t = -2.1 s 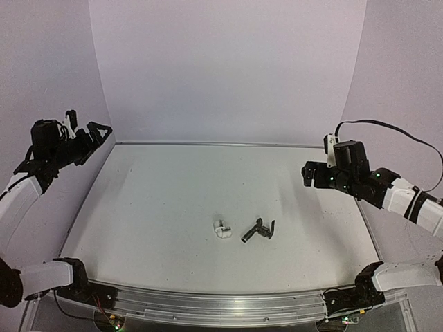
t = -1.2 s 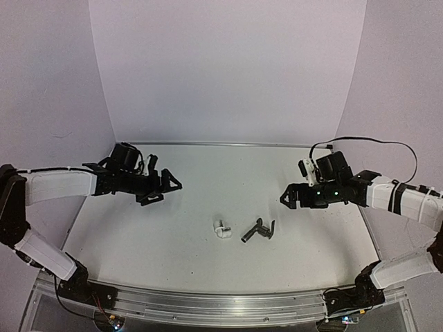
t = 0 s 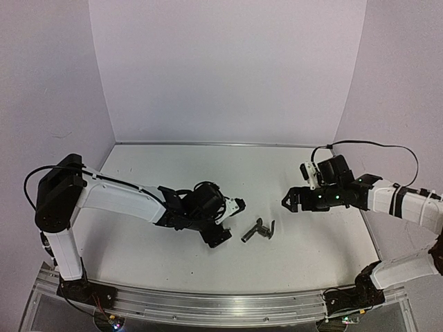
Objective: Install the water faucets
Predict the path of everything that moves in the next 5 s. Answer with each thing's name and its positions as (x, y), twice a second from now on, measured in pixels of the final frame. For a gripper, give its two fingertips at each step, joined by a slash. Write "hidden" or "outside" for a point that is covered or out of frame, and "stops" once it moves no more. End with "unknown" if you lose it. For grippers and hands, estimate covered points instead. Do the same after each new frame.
white plastic elbow pipe fitting: hidden hidden hidden hidden (202, 198) (205, 223) (206, 229) stops
dark metal faucet with lever handle: (260, 230) (260, 230) (260, 230) (260, 230) (260, 230) (260, 230) (260, 230) (259, 230) (258, 230) (260, 224) (260, 205)
left gripper: (231, 234)/(215, 246) (230, 233)/(216, 242) (230, 233)/(217, 239) (225, 223)/(215, 227) (209, 189)/(206, 192) (210, 211)/(209, 213) (210, 215)/(209, 218) (207, 209)/(207, 211) (204, 187)/(203, 190) (241, 197)/(236, 203) (256, 209)/(248, 218)
right gripper: (293, 212)/(282, 203) (293, 212)/(282, 203) (293, 213)/(282, 204) (293, 213)/(282, 204) (293, 212)/(281, 204) (293, 211)/(280, 202) (286, 219)/(274, 208) (267, 238)/(257, 223) (263, 235)/(257, 225) (269, 219)/(265, 210) (271, 203)/(270, 194)

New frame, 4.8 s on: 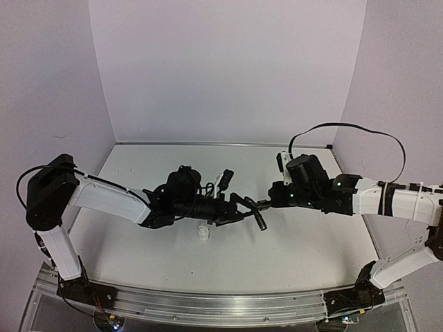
dark metal faucet with lever handle: (260, 209) (260, 201) (257, 200) (244, 199) (244, 211) (245, 222) (246, 231) (246, 211) (245, 209) (242, 214) (242, 219)
left gripper: (255, 209)/(244, 218) (258, 208)/(252, 218) (263, 212)/(259, 217) (246, 215)/(245, 219) (241, 227)/(239, 231) (239, 237)/(237, 241) (238, 230)/(236, 234) (237, 225)/(235, 229) (235, 216)/(234, 221) (232, 219)/(231, 223) (231, 221)/(229, 226)
right gripper: (271, 206)/(269, 195) (270, 199)/(271, 193) (268, 199)/(269, 193) (256, 197)/(254, 193) (250, 205)/(249, 201) (238, 219)/(235, 215) (236, 223)/(235, 219) (240, 200)/(239, 197) (240, 198)/(238, 194) (232, 209)/(231, 206) (232, 218)/(230, 213)

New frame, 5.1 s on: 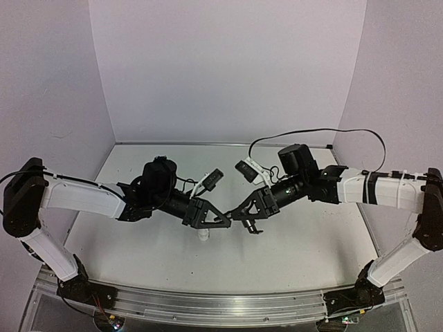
white plastic elbow pipe fitting: (204, 230) (204, 230) (204, 230) (205, 230) (207, 232) (203, 218) (194, 185) (185, 152) (177, 129) (174, 130) (171, 130)
dark metal faucet with lever handle: (242, 219) (242, 214) (270, 206) (272, 209) (273, 211) (266, 202) (251, 178) (237, 155) (225, 139) (217, 138) (210, 137)
left gripper: (230, 221)/(229, 226) (225, 214)/(224, 219) (223, 222)/(202, 223) (217, 233)/(198, 231) (213, 233)/(201, 232) (209, 220)/(199, 221) (200, 183)/(194, 190) (191, 147)/(188, 160) (184, 123)/(184, 140) (181, 123)/(181, 140) (177, 124)/(177, 141)
right gripper: (232, 219)/(230, 214) (234, 212)/(233, 208) (266, 205)/(262, 199) (267, 208)/(264, 202) (268, 209)/(265, 203) (261, 201)/(258, 194) (246, 178)/(245, 168) (231, 155)/(232, 142) (218, 139)/(221, 125) (212, 138)/(214, 124) (205, 138)/(207, 124)

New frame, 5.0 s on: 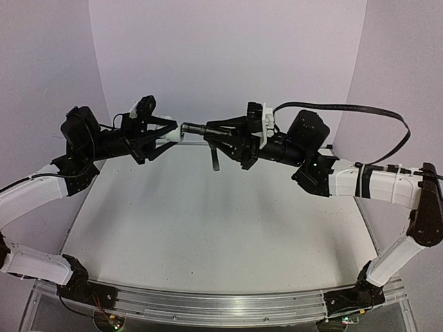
white plastic elbow pipe fitting: (170, 130) (170, 131) (171, 139) (169, 137) (166, 137) (161, 127) (155, 127) (157, 114) (154, 127) (171, 149) (178, 136)
dark metal faucet with lever handle: (210, 137) (208, 142) (207, 151) (205, 152) (203, 152) (199, 144) (196, 142) (199, 129) (195, 139) (208, 166) (215, 143)
left gripper: (177, 124)/(177, 141) (178, 126)/(177, 142) (180, 135)/(178, 150) (178, 135)/(174, 147) (175, 139)/(171, 145) (172, 132)/(166, 124) (166, 138)/(163, 120) (167, 127)/(169, 107) (162, 138)/(167, 118) (177, 161)/(181, 143) (187, 140)/(184, 140)
right gripper: (204, 138)/(207, 124) (203, 142)/(206, 129) (201, 152)/(203, 140) (198, 151)/(200, 141) (196, 151)/(197, 142) (192, 142)/(195, 134) (187, 139)/(190, 133) (187, 123)/(188, 127) (183, 132)/(182, 139) (207, 124)/(205, 149) (225, 143)/(228, 140)

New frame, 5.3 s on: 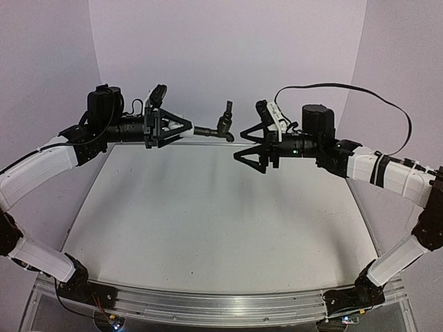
white plastic elbow pipe fitting: (181, 127) (179, 129) (178, 132) (175, 132) (173, 128) (176, 123) (180, 121) (179, 123) (183, 123) (182, 122) (177, 129)
dark metal faucet with lever handle: (219, 127) (217, 130) (215, 132) (212, 132) (209, 128) (208, 129) (209, 133) (215, 136) (218, 136) (217, 137) (215, 144)
left gripper: (192, 124)/(185, 136) (190, 127)/(183, 139) (188, 129)/(182, 142) (185, 133)/(179, 137) (183, 137)/(180, 124) (186, 133)/(183, 118) (190, 125)/(183, 121) (190, 120)/(185, 133) (194, 120)/(188, 133) (193, 122)/(188, 128) (187, 141)/(188, 124)
right gripper: (234, 156)/(240, 134) (222, 150)/(227, 134) (210, 143)/(213, 133) (201, 136)/(203, 134) (199, 127)/(200, 135) (215, 126)/(214, 143) (235, 133)/(235, 147) (233, 145)/(237, 130) (215, 140)/(219, 129) (210, 136)/(213, 131) (208, 139)/(205, 148)

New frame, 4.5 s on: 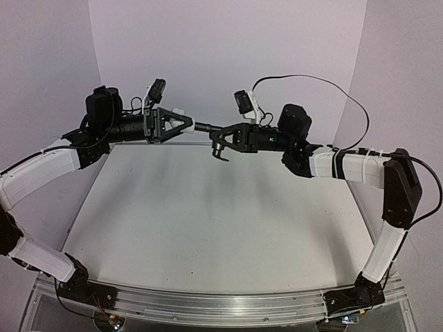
white plastic elbow pipe fitting: (182, 122) (177, 129) (175, 119) (172, 109) (175, 117) (178, 125) (178, 125) (175, 121) stops
dark metal faucet with lever handle: (217, 137) (215, 144) (215, 128) (214, 112) (214, 117) (215, 124) (214, 129) (209, 134) stops
left gripper: (193, 122)/(188, 128) (187, 141)/(188, 124) (185, 126)/(183, 117) (183, 111)/(179, 110) (186, 113)/(182, 127) (189, 120)/(186, 134) (187, 126)/(184, 130) (183, 132)/(178, 118) (184, 134)/(181, 121) (184, 127)/(181, 124) (185, 121)/(182, 127)
right gripper: (210, 136)/(213, 131) (208, 139)/(205, 148) (228, 138)/(227, 140) (249, 136)/(249, 133) (234, 145)/(244, 130) (215, 137)/(223, 123) (208, 131)/(218, 131) (207, 128)/(219, 145) (222, 135)/(222, 154) (216, 133)/(217, 143) (210, 131)/(211, 133)

